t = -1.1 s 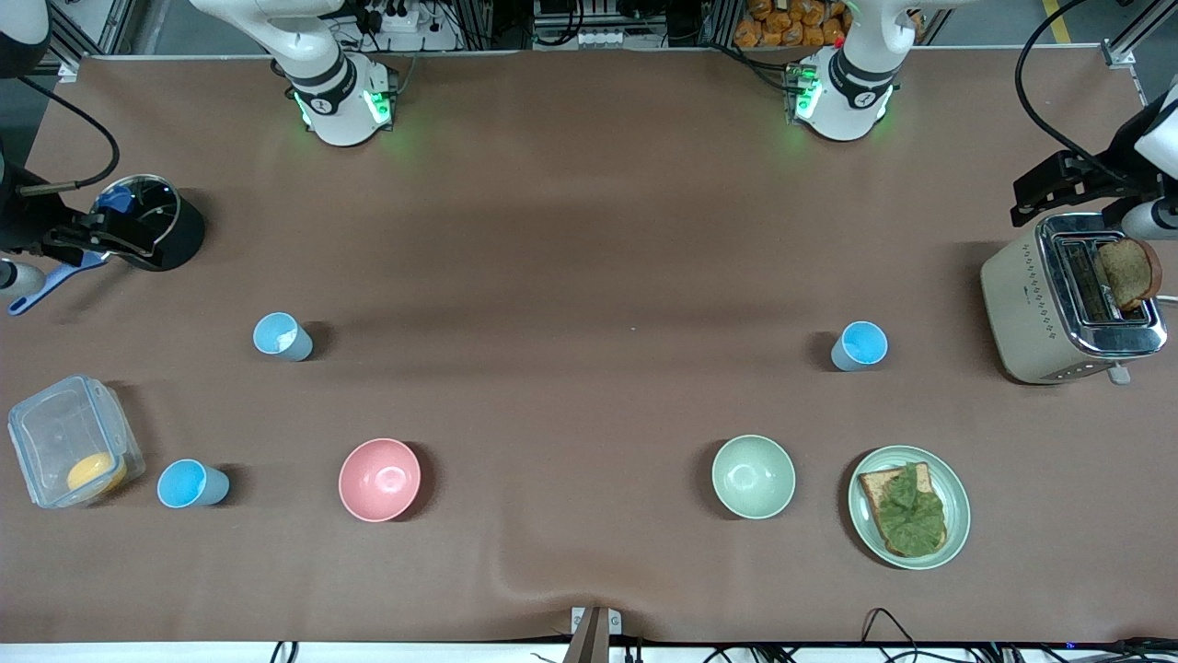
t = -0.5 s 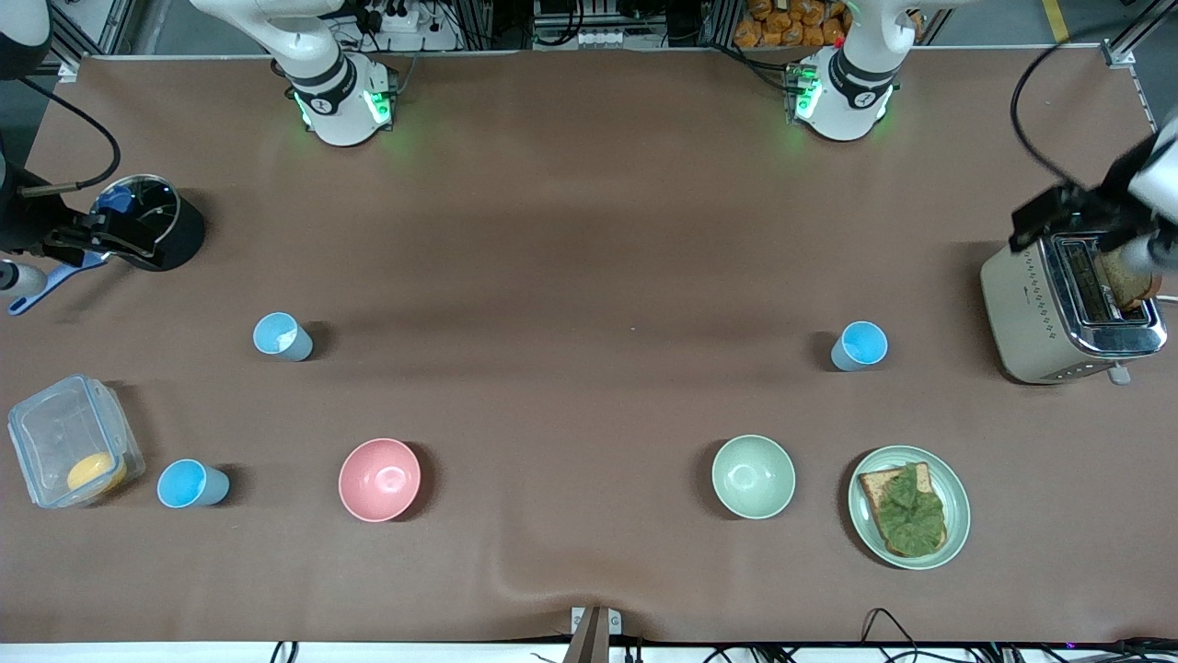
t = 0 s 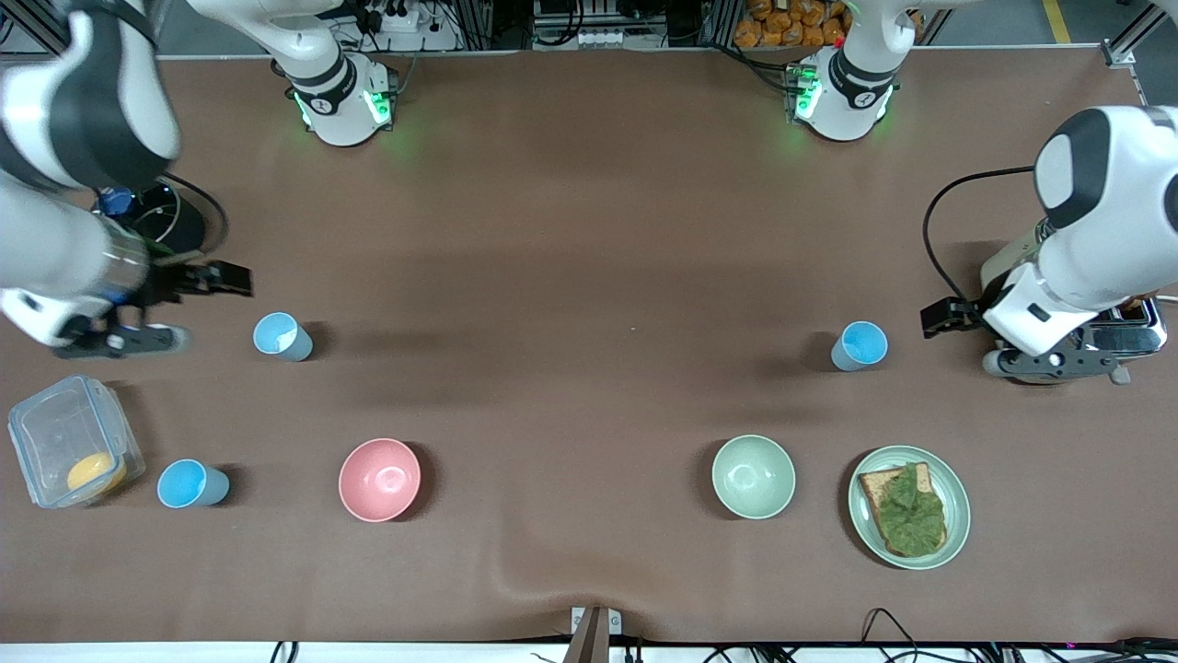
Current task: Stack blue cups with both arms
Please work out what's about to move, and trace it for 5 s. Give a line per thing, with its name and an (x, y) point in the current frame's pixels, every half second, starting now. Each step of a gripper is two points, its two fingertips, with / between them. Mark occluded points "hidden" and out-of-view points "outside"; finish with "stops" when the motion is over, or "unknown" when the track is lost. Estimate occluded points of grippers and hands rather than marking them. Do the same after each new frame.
pale blue cup: (282, 337) (282, 337) (283, 339) (286, 341) (289, 340) (293, 339) (343, 334) (478, 323) (540, 326) stops
bright blue cup: (858, 346) (858, 346) (858, 346) (858, 346) (858, 346) (858, 346) (864, 353) (880, 360) (871, 356) (824, 351) (775, 344)
robot's left gripper: (929, 333)/(992, 333) (893, 340)/(950, 340) (866, 346)/(918, 346) (859, 348)/(909, 348) (857, 347)/(901, 348) (872, 348)/(881, 348) (884, 357)/(885, 357) (911, 362)/(912, 362) (894, 359)/(896, 359) (834, 348)/(836, 348) (801, 345)/(803, 345)
robot's right gripper: (179, 295)/(245, 289) (248, 322)/(304, 316) (251, 330)/(302, 321) (265, 331)/(314, 323) (284, 328)/(314, 322) (299, 323)/(302, 323) (342, 320)/(344, 320) (492, 300)/(493, 300) (551, 315)/(553, 314) (553, 315)/(573, 313) (501, 318)/(554, 316)

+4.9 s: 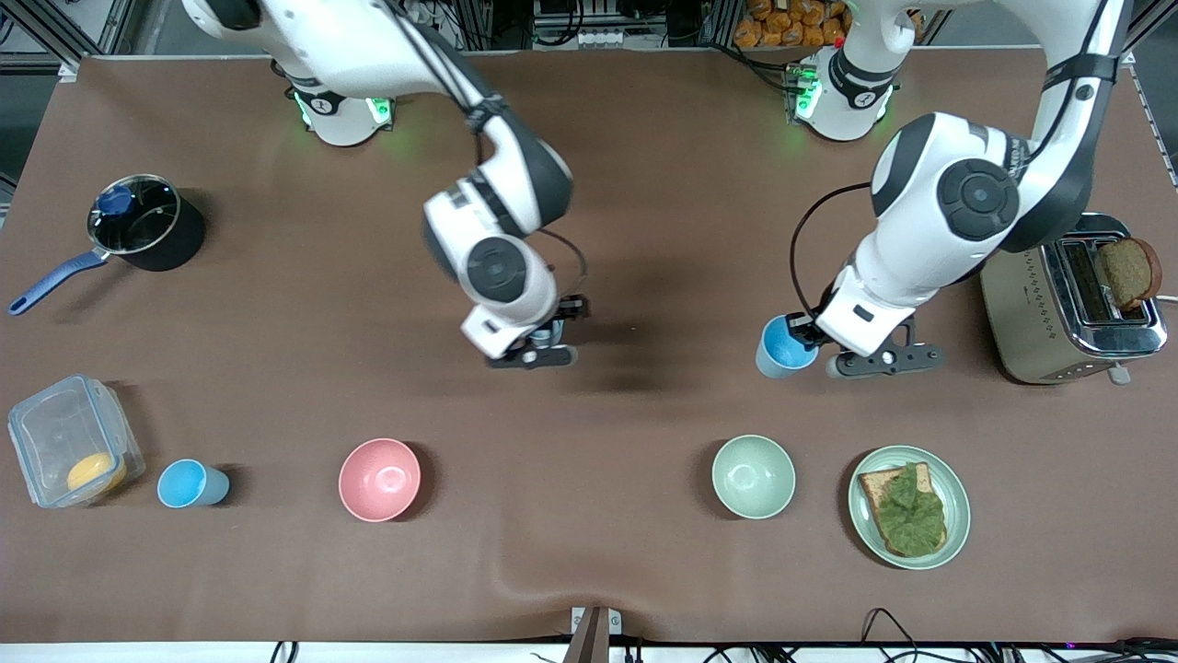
bright blue cup: (786, 346) (723, 332) (626, 321) (550, 313) (536, 314) stops
robot's left gripper: (807, 345)/(809, 345) (756, 331)/(757, 331) (649, 316)/(651, 315) (561, 302)/(562, 301) (555, 304)/(556, 303) (545, 318)/(571, 307) (679, 360)/(732, 328) (851, 347)/(916, 323) (945, 289)/(1022, 281) (980, 247)/(1058, 240) (992, 233)/(1074, 233)
robot's right gripper: (520, 317)/(571, 314) (375, 325)/(433, 322) (248, 325)/(311, 324) (138, 310)/(205, 314) (81, 253)/(150, 260) (82, 259)/(150, 267) stops

